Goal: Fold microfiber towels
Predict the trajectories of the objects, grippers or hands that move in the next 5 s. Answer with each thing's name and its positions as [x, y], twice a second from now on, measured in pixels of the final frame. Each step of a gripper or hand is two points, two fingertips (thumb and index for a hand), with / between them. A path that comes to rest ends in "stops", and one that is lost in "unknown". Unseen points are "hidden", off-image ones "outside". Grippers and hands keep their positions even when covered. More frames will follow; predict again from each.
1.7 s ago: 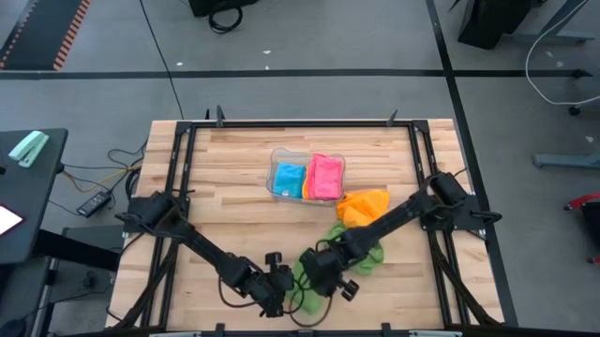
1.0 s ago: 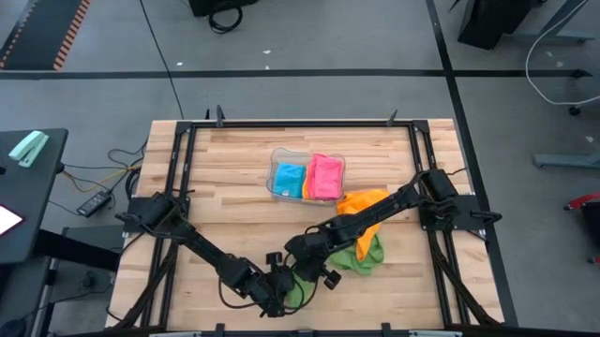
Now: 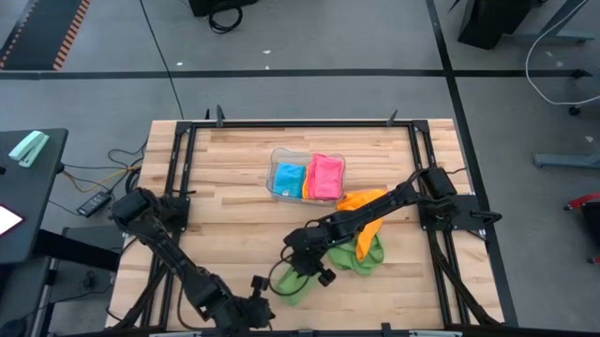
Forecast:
robot's left gripper: [274, 316]/[274, 317] [279, 310]/[278, 312] [293, 288]/[293, 289] [289, 292]/[289, 292] [288, 291]/[288, 292] [289, 291]/[289, 292] [288, 296]/[288, 297] [287, 297]/[287, 298] [286, 316]/[286, 317] [283, 294]/[282, 301] [285, 269]/[284, 281]
robot's right gripper: [298, 279]/[294, 274] [292, 272]/[285, 261] [291, 270]/[284, 259] [295, 275]/[288, 264] [299, 282]/[292, 272] [303, 274]/[298, 263] [298, 280]/[292, 269] [306, 277]/[301, 266] [298, 282]/[292, 271] [308, 278]/[303, 266] [310, 288]/[304, 277]

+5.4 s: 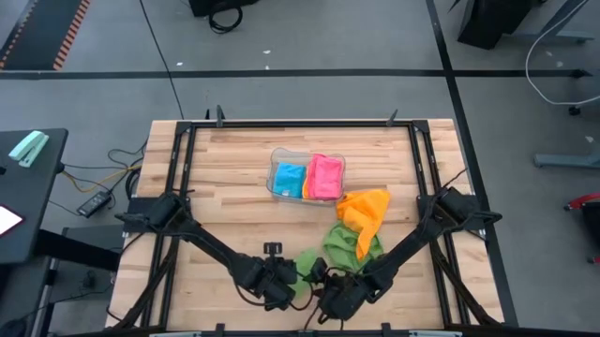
green microfiber towel: [302, 273] [299, 274] [298, 274] [297, 274] [301, 280] [310, 290] [319, 285] [325, 270] [330, 265] [335, 276] [336, 278]
robot's left gripper: [283, 267]/[283, 275] [282, 274]/[283, 280] [284, 276]/[284, 281] [280, 286]/[280, 290] [274, 273]/[273, 284] [291, 261]/[293, 274] [306, 262]/[312, 289] [313, 250]/[321, 286] [312, 226]/[326, 262] [327, 239]/[333, 279] [332, 246]/[335, 276]
robot's right gripper: [312, 292]/[303, 279] [306, 282]/[297, 272] [302, 276]/[294, 269] [298, 274]/[297, 272] [301, 277]/[299, 275] [312, 287]/[310, 283] [335, 279]/[333, 275] [331, 252]/[330, 247] [336, 259]/[335, 254] [340, 268]/[338, 263] [337, 268]/[335, 264]

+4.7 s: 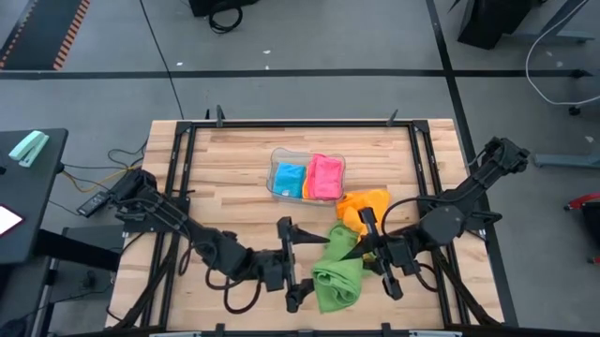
green microfiber towel: [337, 280] [334, 277] [334, 272] [334, 248] [334, 221] [312, 190] [291, 169] [290, 165] [294, 169] stops
robot's left gripper: [330, 240]/[335, 279] [331, 252]/[334, 274] [333, 261]/[333, 264] [340, 237]/[341, 239] [336, 211]/[337, 214] [314, 178]/[314, 181] [291, 175]/[288, 176] [301, 170]/[300, 171] [298, 175]/[298, 175] [301, 179]/[300, 179] [300, 179]/[299, 180]
robot's right gripper: [339, 268]/[338, 264] [336, 267]/[335, 263] [335, 267]/[332, 257] [351, 261]/[344, 240] [359, 231]/[359, 213] [357, 209]/[362, 190] [357, 208]/[362, 189] stops

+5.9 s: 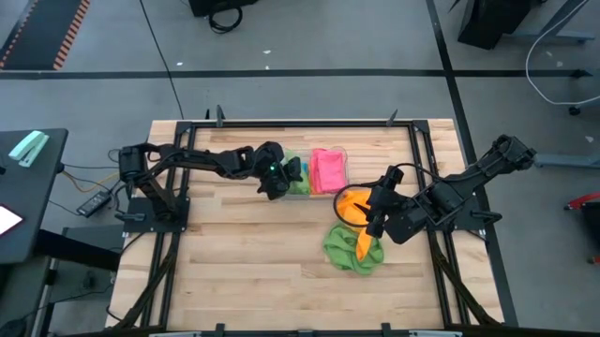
green microfiber towel: [293, 172] [292, 172] [291, 169] [290, 164] [289, 160] [287, 158] [286, 155] [284, 146] [284, 143] [300, 142] [337, 154]
human hand: outside outside outside [288, 329]/[278, 322] [296, 331]/[287, 315] [296, 331]/[290, 316] [300, 330]/[293, 314] [299, 335]/[292, 322] outside outside outside
robot's left gripper: [302, 181]/[297, 183] [301, 178]/[301, 178] [299, 172]/[298, 172] [298, 169]/[297, 169] [285, 165]/[283, 165] [283, 161]/[282, 161] [280, 160]/[279, 160] [283, 155]/[282, 155] [290, 156]/[289, 157] [315, 155]/[314, 156] [342, 153]/[342, 155]
robot's right gripper: [355, 204]/[361, 185] [355, 204]/[361, 185] [353, 203]/[360, 185] [353, 204]/[360, 186] [350, 200]/[359, 183] [348, 198]/[358, 181] [347, 191]/[358, 175] [346, 190]/[357, 174] [352, 188]/[362, 171] [369, 187]/[377, 168] [377, 186]/[384, 166]

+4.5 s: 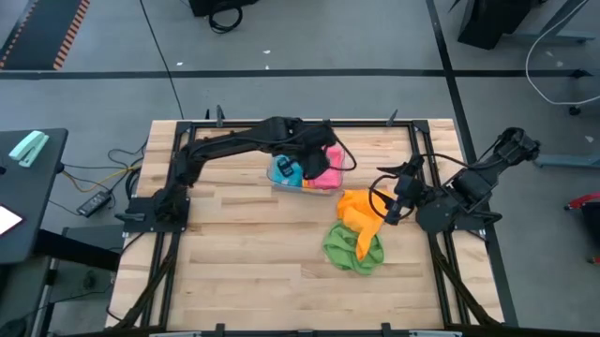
green microfiber towel: [300, 142] [337, 154] [374, 165] [384, 174] [385, 177] [386, 172] [386, 171] [386, 171] [385, 171] [374, 171] [351, 170]
robot's left gripper: [315, 155]/[314, 156] [342, 153]/[342, 155] [381, 160]/[381, 162] [388, 158]/[388, 160] [387, 174]/[386, 176] [388, 165]/[388, 168] [388, 165]/[388, 167] [388, 165]/[387, 167] [385, 166]/[384, 171] [337, 159]/[333, 176] [328, 178]/[327, 184]
robot's right gripper: [369, 187]/[377, 168] [377, 186]/[384, 166] [390, 189]/[394, 169] [405, 189]/[403, 162] [405, 199]/[397, 165] [382, 193]/[380, 155] [387, 186]/[384, 154] [384, 176]/[383, 163] [381, 173]/[381, 169] [370, 169]/[370, 165] [343, 168]/[344, 165]

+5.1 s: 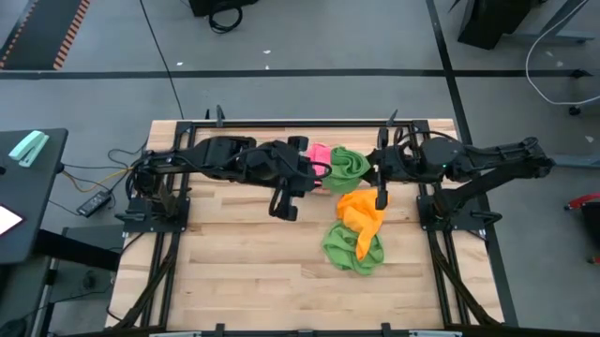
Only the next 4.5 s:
green microfiber towel: [346, 169] [345, 172] [331, 171] [310, 171] [293, 171] [283, 163] [279, 158] [281, 162] [286, 164] [287, 166]
robot's left gripper: [322, 180]/[322, 184] [317, 203]/[317, 204] [306, 210]/[306, 212] [292, 215]/[292, 216] [277, 220]/[276, 221] [263, 227]/[262, 229] [252, 223]/[251, 225] stops
robot's right gripper: [342, 168]/[342, 165] [342, 172]/[342, 169] [330, 169]/[331, 166] [306, 169]/[306, 166] [293, 171]/[294, 168] [278, 164]/[279, 161] [279, 152]/[280, 151] [282, 158]/[283, 158] [289, 160]/[291, 160] [289, 164]/[292, 163]

